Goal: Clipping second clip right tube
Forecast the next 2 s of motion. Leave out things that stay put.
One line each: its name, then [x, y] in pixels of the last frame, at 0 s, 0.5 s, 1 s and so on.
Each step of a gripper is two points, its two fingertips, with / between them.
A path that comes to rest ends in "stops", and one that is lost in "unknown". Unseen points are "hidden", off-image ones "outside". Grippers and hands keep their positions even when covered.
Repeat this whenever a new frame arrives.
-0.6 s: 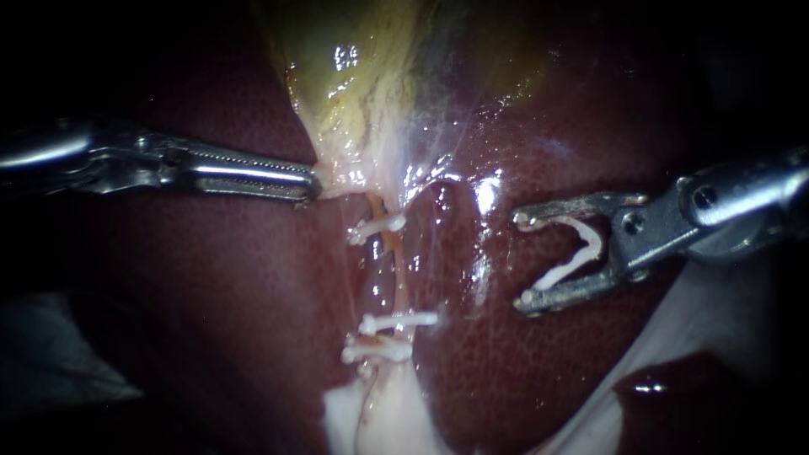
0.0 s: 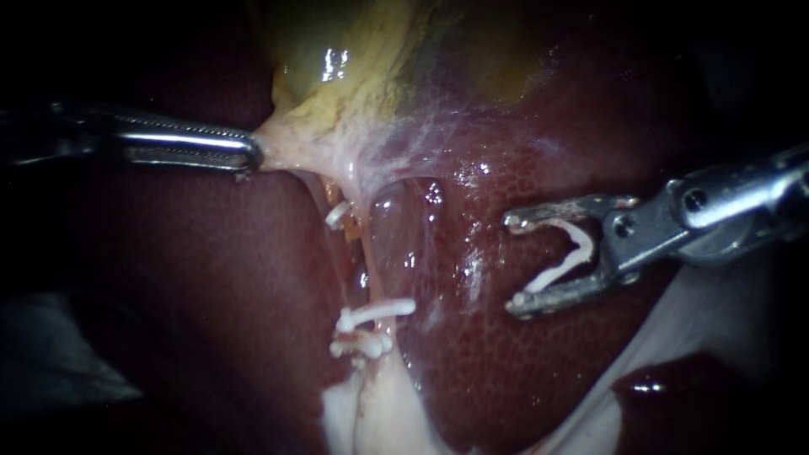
white surgical clip: [561, 254] [471, 269] [424, 282] [391, 296] [381, 313]
right gripper: [504, 220]/[508, 307] [434, 239]/[420, 312] [389, 258]/[374, 320] [354, 277]/[343, 333] [335, 298]/[336, 353]

